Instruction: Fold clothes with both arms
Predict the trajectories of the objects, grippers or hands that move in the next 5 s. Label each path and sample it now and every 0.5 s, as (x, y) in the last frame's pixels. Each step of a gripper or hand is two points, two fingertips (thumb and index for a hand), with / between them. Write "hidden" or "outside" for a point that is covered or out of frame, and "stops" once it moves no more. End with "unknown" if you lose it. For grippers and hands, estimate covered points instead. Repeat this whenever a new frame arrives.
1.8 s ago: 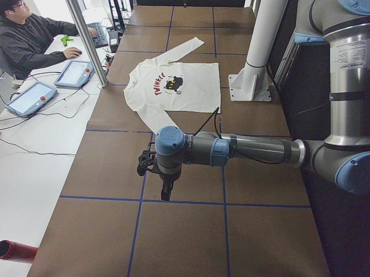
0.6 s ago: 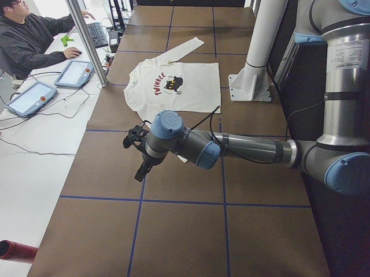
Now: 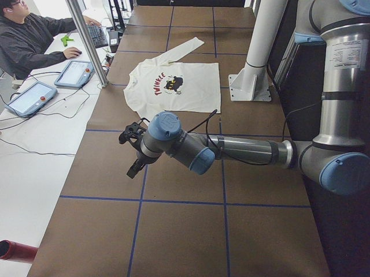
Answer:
hand on the right: (94, 25)/(101, 25) (94, 25)/(101, 25) (94, 25)/(101, 25) (72, 18)/(75, 17) (44, 8)/(42, 6) (33, 4)/(29, 1) (36, 3)/(32, 0) (40, 2)/(36, 1) (67, 14)/(68, 13) (91, 25)/(96, 24) (91, 25)/(96, 24)
robot's right gripper: (171, 6)/(168, 2) (180, 24)/(179, 21) (190, 33)/(189, 31) (193, 37)/(192, 34) (195, 39)/(194, 36) (195, 39)/(195, 38) (194, 39)/(194, 39) (187, 38)/(187, 38) (169, 38)/(169, 38) (152, 38)/(152, 38) (152, 72)/(152, 71)

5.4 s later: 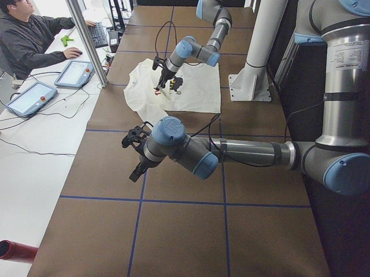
robot's left gripper: (135, 177)/(149, 161) (134, 176)/(148, 159) (137, 159)/(150, 144) (153, 156)/(166, 141) (170, 156)/(181, 143) (186, 157)/(195, 145) (194, 152)/(202, 141) (194, 152)/(200, 142) (193, 152)/(198, 144) (194, 153)/(199, 146) (196, 149)/(196, 149)
robot's right gripper: (157, 90)/(157, 90) (154, 92)/(156, 86) (143, 73)/(146, 64) (146, 51)/(146, 43) (162, 35)/(160, 29) (168, 31)/(166, 26) stops

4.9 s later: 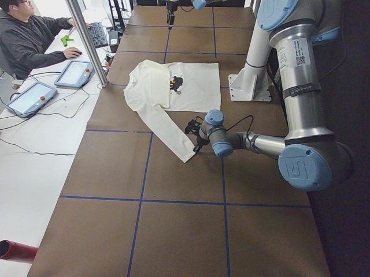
cream long-sleeve shirt: (170, 95) (170, 95) (170, 92) (170, 90) (171, 87) stops
robot's left gripper: (195, 152)/(197, 149) (196, 142)/(196, 142) (172, 119)/(172, 119) (154, 84)/(154, 84) (143, 60)/(143, 60) (157, 58)/(157, 58) (163, 58)/(163, 58) (161, 55)/(165, 49) (147, 62)/(154, 54) (132, 85)/(143, 77) (121, 105)/(134, 98)
robot's right gripper: (170, 30)/(168, 24) (170, 30)/(168, 24) (170, 27)/(168, 21) (173, 18)/(170, 12) (174, 14)/(171, 8) (174, 14)/(171, 8) (174, 14)/(171, 8) (173, 14)/(170, 8) (168, 22)/(164, 17) (165, 38)/(159, 32) (169, 54)/(162, 46)

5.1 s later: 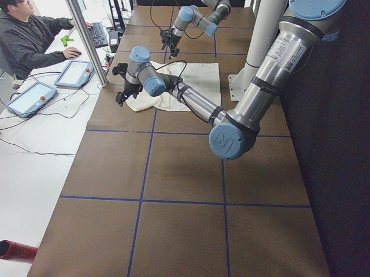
hand on the left: (76, 51)/(82, 53) (76, 51)/(82, 53) (76, 51)/(82, 53) (81, 43)/(85, 44) (81, 37)/(85, 38) (79, 32)/(83, 33) (76, 44)/(80, 45) (74, 51)/(79, 53) (76, 51)/(81, 53) (76, 51)/(82, 53) outside
hand on the right: (88, 27)/(94, 26) (88, 27)/(94, 26) (88, 27)/(94, 26) (88, 27)/(94, 26) (88, 27)/(94, 26) (88, 27)/(94, 26) (89, 26)/(95, 25) (90, 25)/(95, 24) (90, 25)/(95, 24) (87, 24)/(93, 23) (81, 23)/(86, 21)
robot's left gripper: (121, 106)/(134, 99) (123, 106)/(136, 98) (123, 107)/(136, 100) (123, 108)/(136, 100) (124, 108)/(136, 100) (124, 107)/(137, 98) (125, 105)/(137, 97) (125, 104)/(137, 96) (125, 104)/(137, 95) (126, 102)/(138, 93) (148, 101)/(157, 91)
robot's right gripper: (169, 59)/(163, 50) (170, 70)/(164, 61) (170, 76)/(165, 68) (170, 76)/(166, 70) (168, 74)/(167, 73) (162, 69)/(162, 68) (153, 59)/(153, 59) (149, 59)/(149, 59) (148, 62)/(145, 57) (150, 59)/(144, 50) (166, 55)/(164, 49)

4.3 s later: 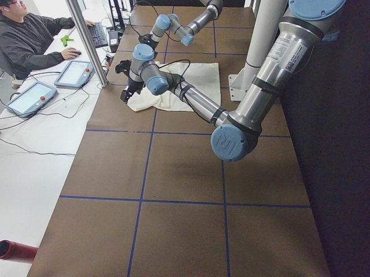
hand on the right: (90, 25)/(95, 24) (83, 24)/(89, 22) (77, 22)/(82, 20) (72, 21)/(76, 18) outside outside outside outside outside outside outside
robot's left gripper: (126, 103)/(138, 94) (134, 102)/(145, 92) (171, 98)/(176, 86) (201, 98)/(201, 86) (218, 105)/(216, 97) (221, 111)/(218, 104) (221, 114)/(219, 107) stops
robot's right gripper: (148, 61)/(142, 52) (158, 57)/(154, 50) (182, 54)/(181, 49) (205, 54)/(206, 50) (214, 55)/(215, 53) stops

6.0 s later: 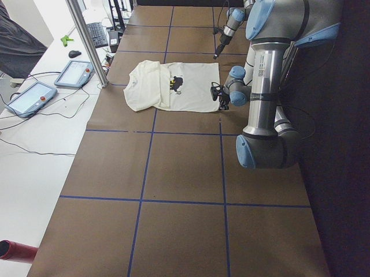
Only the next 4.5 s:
cream long-sleeve shirt: (172, 87) (172, 87) (172, 87) (173, 86) (177, 86) (181, 85) (183, 85) (176, 88) (174, 87) (172, 87)
robot's left gripper: (220, 109)/(220, 109) (220, 108)/(220, 108) (220, 108)/(220, 108) (220, 108)/(220, 108) (220, 104)/(220, 104) (229, 81)/(229, 80) (226, 71)/(226, 71) (195, 74)/(195, 74) (170, 84)/(170, 84) (156, 99)/(156, 99)
robot's right gripper: (214, 59)/(217, 57) (215, 64)/(217, 61) (215, 65)/(218, 62) (216, 65)/(217, 63) (215, 63)/(215, 63) (222, 47)/(222, 47) (220, 37)/(220, 37) (193, 38)/(193, 38) (171, 43)/(171, 43) (161, 55)/(161, 55)

